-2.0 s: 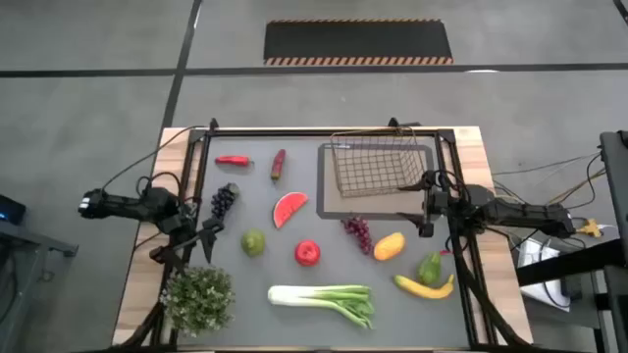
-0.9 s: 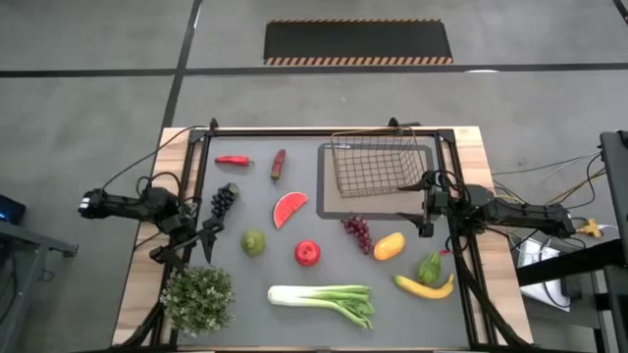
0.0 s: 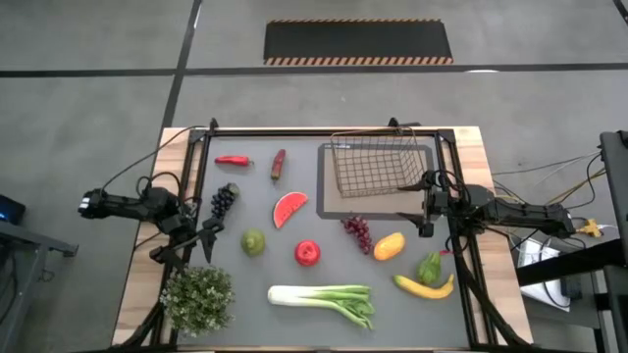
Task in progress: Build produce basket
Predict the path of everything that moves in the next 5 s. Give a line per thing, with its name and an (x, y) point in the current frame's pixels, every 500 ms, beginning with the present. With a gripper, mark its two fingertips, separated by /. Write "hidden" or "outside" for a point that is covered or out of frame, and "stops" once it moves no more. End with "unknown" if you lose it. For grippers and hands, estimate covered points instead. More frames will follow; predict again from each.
robot's left gripper: (210, 264)/(186, 277) (210, 264)/(186, 277) (210, 264)/(186, 277) (210, 264)/(186, 277) (210, 264)/(186, 277) (210, 264)/(186, 277) (188, 252)/(174, 270) (181, 250)/(168, 268) (179, 250)/(169, 269) (198, 217)/(190, 243) (223, 170)/(223, 192)
robot's right gripper: (393, 214)/(394, 193) (393, 214)/(394, 193) (393, 214)/(394, 193) (393, 214)/(394, 193) (393, 214)/(394, 193) (393, 214)/(394, 193) (395, 209)/(394, 194) (395, 209)/(394, 194) (395, 196)/(398, 181) (398, 182)/(404, 169) (401, 176)/(407, 159)

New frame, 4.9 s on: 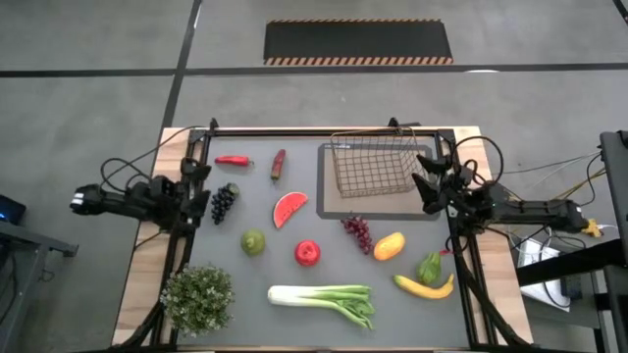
watermelon slice: (289, 208) (289, 208) (289, 208) (289, 208) (289, 208) (289, 208) (288, 208) (286, 209) (287, 202) (303, 176) (319, 151)
robot's left gripper: (218, 170)/(218, 192) (241, 166)/(244, 186) (260, 167)/(267, 188) (255, 167)/(262, 189) (244, 163)/(252, 185) (241, 162)/(249, 184) stops
robot's right gripper: (403, 176)/(409, 160) (384, 173)/(391, 152) (348, 172)/(355, 149) (312, 176)/(316, 154) (290, 187)/(291, 167) (286, 199)/(284, 181) (290, 207)/(287, 192) (289, 205)/(287, 197) (285, 199)/(284, 190) (292, 176)/(292, 166) (333, 146)/(336, 137)

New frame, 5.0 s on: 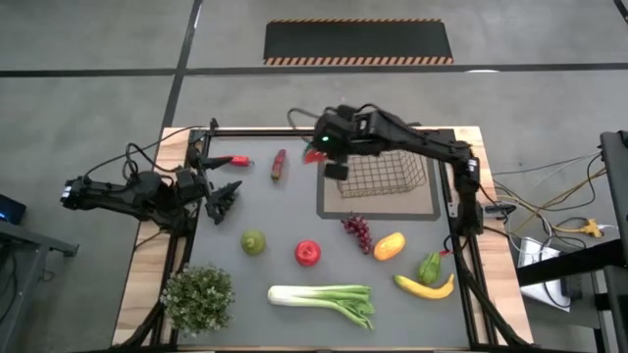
watermelon slice: (319, 151) (350, 149) (359, 155) (358, 162) (362, 165) stops
purple sweet potato: (278, 165) (278, 165) (278, 165) (278, 165) (278, 165) (278, 165) (278, 165) hidden hidden hidden (284, 147)
robot's left gripper: (239, 161)/(247, 183) (239, 161)/(247, 183) (242, 163)/(250, 185) (244, 164)/(252, 186) (247, 165)/(254, 186) (270, 171)/(280, 186) (281, 166)/(295, 178) (279, 159)/(293, 167) (273, 162)/(288, 169) (275, 169)/(279, 171) (282, 151)/(286, 153)
robot's right gripper: (333, 146)/(336, 137) (370, 142)/(373, 135) (364, 158)/(366, 152) (360, 159)/(364, 152) (363, 158)/(368, 149) (357, 162)/(362, 152) (367, 184)/(369, 171) (374, 186)/(376, 173) (375, 189)/(377, 177) (375, 190)/(377, 178) (371, 184)/(374, 172)

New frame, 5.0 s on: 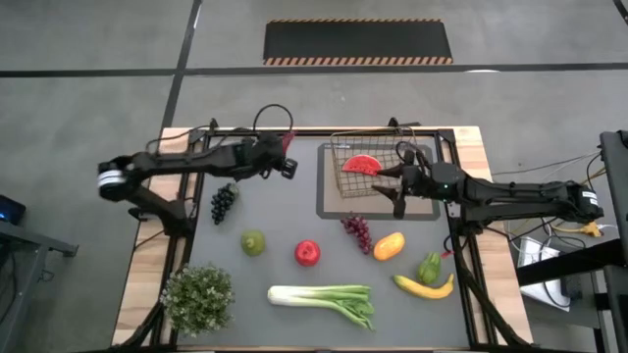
purple sweet potato: (284, 147) (314, 183) (318, 184) (321, 185) (325, 186) (324, 185) (328, 182) (364, 155) hidden hidden (375, 158)
robot's left gripper: (282, 151)/(286, 153) (316, 183)/(318, 188) (326, 195)/(327, 201) (325, 189)/(326, 196) (325, 184)/(327, 191) (325, 181)/(327, 193) (319, 176)/(324, 198) stops
robot's right gripper: (371, 184)/(374, 172) (379, 181)/(380, 168) (357, 182)/(357, 169) (339, 188)/(338, 170) (327, 191)/(324, 170) (325, 182)/(325, 177) (329, 177)/(329, 173) (359, 154)/(360, 150) (381, 146)/(382, 143) (379, 155)/(381, 151) (376, 151)/(382, 141)

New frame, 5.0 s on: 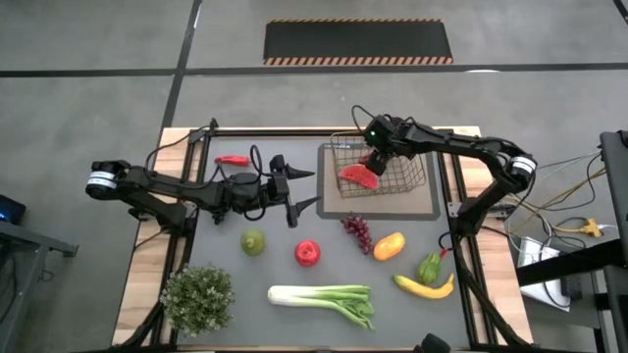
red grape bunch: (358, 232) (358, 232) (358, 232) (358, 232) (358, 232) (358, 232) (357, 231) (353, 229) (354, 198) (361, 177) (377, 172)
robot's right gripper: (376, 151)/(382, 141) (369, 163)/(376, 153) (354, 212)/(358, 201) (362, 238)/(368, 230) (364, 239)/(372, 231) (357, 236)/(367, 225) (359, 234)/(364, 228) (359, 231)/(361, 228) (351, 214)/(352, 211) (373, 163)/(376, 159) (392, 157)/(395, 154)

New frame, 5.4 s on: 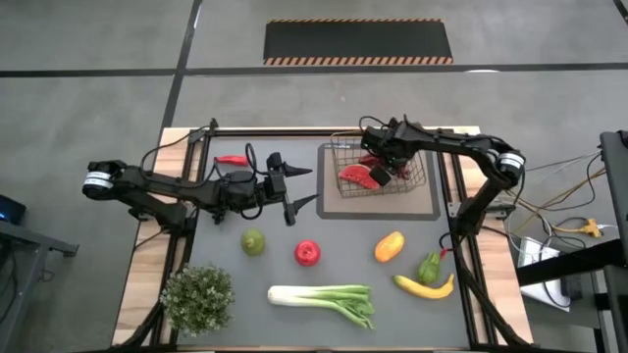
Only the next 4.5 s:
robot's right gripper: (393, 166)/(395, 163) (391, 169)/(397, 163) (385, 161)/(392, 153) (377, 161)/(382, 154) (358, 189)/(360, 182) (346, 213)/(346, 207) (337, 243)/(336, 221) (316, 260)/(314, 236) (309, 267)/(306, 243) (304, 261)/(303, 238)

